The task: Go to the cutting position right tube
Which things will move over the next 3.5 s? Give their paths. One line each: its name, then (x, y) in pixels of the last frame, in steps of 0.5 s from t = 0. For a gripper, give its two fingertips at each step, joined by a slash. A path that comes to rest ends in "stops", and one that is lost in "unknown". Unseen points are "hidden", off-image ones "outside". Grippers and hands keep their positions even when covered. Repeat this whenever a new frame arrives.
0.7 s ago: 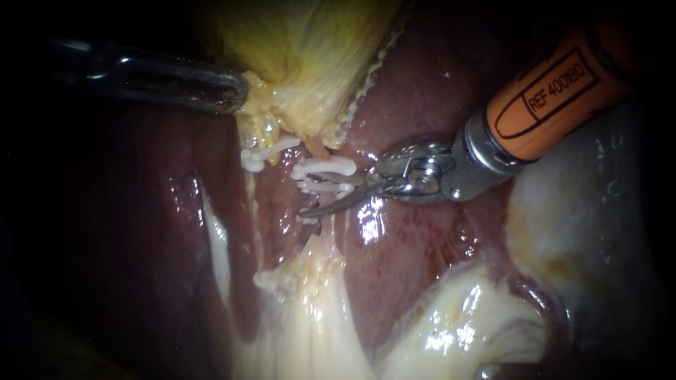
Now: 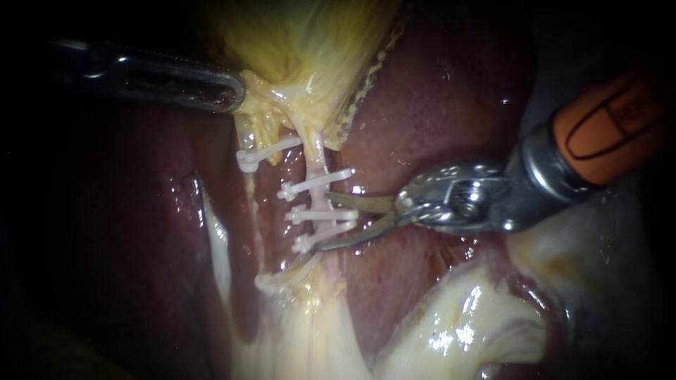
pale pink tube with three white clips: (321, 206) (321, 206) (320, 206) (320, 206) (319, 206) (316, 208) (309, 212) (306, 214)
right gripper: (314, 248)/(326, 195) (302, 239)/(319, 194) (290, 230)/(312, 192) (278, 221)/(305, 190) (274, 221)/(303, 191) (265, 225)/(294, 197) (249, 234)/(278, 209) (242, 241)/(270, 214)

